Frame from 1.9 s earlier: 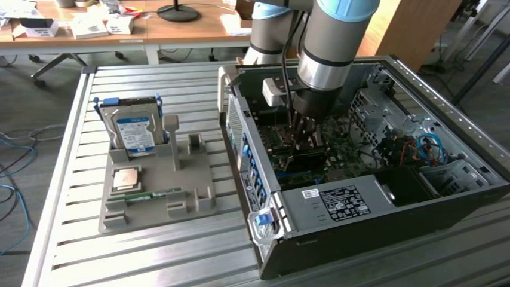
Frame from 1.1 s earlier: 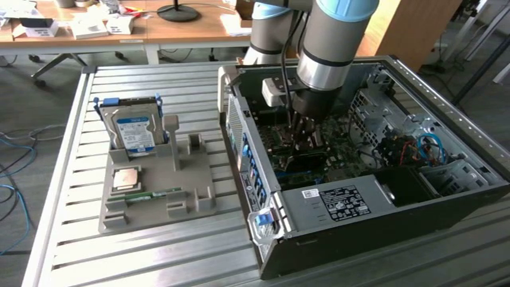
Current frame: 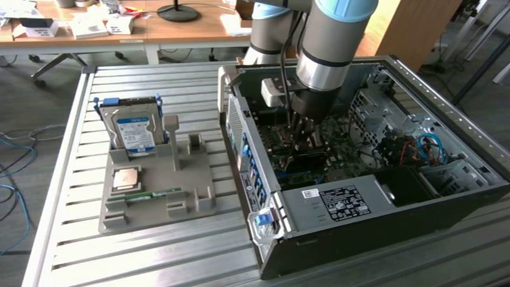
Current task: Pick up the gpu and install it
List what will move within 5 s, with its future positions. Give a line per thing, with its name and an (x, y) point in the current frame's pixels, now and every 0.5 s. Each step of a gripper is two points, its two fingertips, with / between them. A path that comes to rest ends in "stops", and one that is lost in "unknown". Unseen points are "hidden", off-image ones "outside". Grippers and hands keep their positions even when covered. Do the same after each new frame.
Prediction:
gripper: (296, 152)/(296, 153) (295, 152)/(296, 153) (295, 152)/(295, 153) (295, 153)/(295, 153) (295, 152)/(295, 153) (296, 149)/(296, 150) (297, 147)/(297, 147) (297, 146)/(297, 146) (296, 146)/(296, 146) (292, 147)/(292, 147) (286, 148)/(286, 148)

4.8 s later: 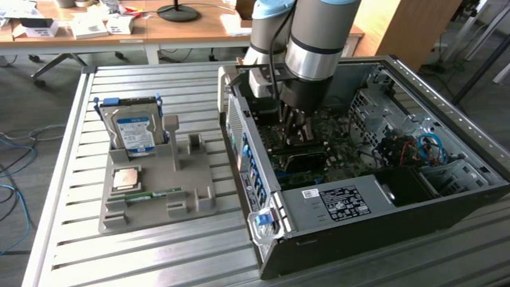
gripper: (288, 147)/(288, 147) (284, 148)/(284, 148) (284, 148)/(284, 148) (284, 147)/(284, 147) (284, 146)/(284, 146) (284, 145)/(284, 145) (284, 145)/(284, 145) (283, 145)/(283, 145) (277, 146)/(277, 146) (274, 146)/(274, 146) (273, 146)/(273, 147)

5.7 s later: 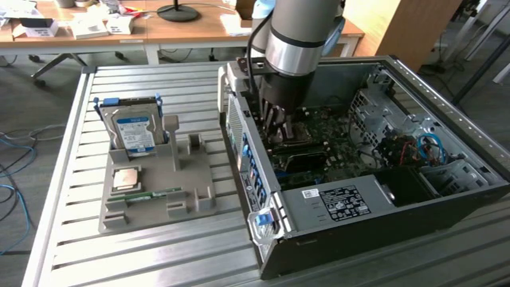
gripper: (269, 147)/(269, 147) (267, 147)/(267, 148) (266, 147)/(266, 148) (266, 147)/(266, 148) (265, 148)/(265, 148) (265, 148)/(265, 148) (265, 148)/(265, 148) (267, 147)/(267, 147) (270, 146)/(271, 147) (276, 145)/(276, 146) (282, 145)/(282, 145)

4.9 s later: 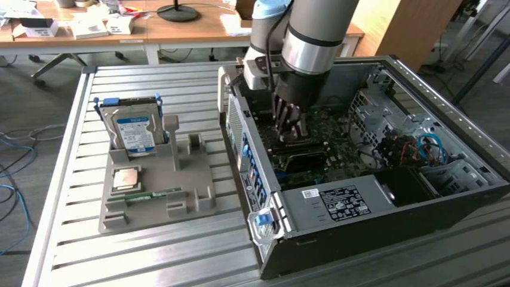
gripper: (280, 145)/(281, 145) (286, 144)/(286, 144) (291, 143)/(291, 143) (295, 142)/(295, 143) (300, 142)/(300, 142) (301, 141)/(301, 142) (301, 142)/(301, 142) (301, 142)/(301, 143) (300, 144)/(300, 144) stops

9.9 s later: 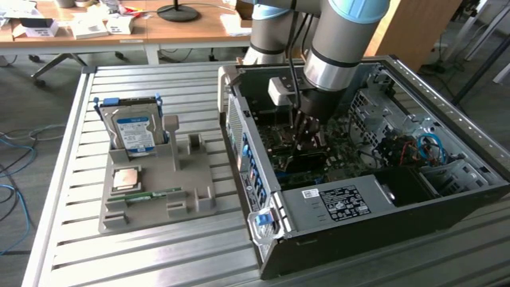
gripper: (297, 152)/(297, 153) (297, 153)/(297, 153) (297, 153)/(297, 153) (297, 153)/(297, 153) (296, 153)/(296, 154) (296, 153)/(296, 154) (296, 154)/(296, 154) (296, 153)/(296, 153) (297, 149)/(297, 150) (299, 145)/(299, 145) (300, 140)/(300, 140)

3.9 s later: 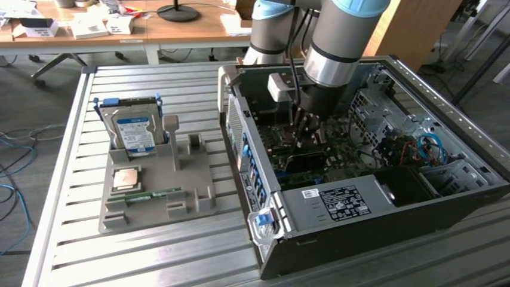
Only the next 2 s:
gripper: (297, 150)/(297, 151) (298, 146)/(298, 146) (300, 141)/(300, 141) (302, 136)/(302, 136) (303, 132)/(303, 132)

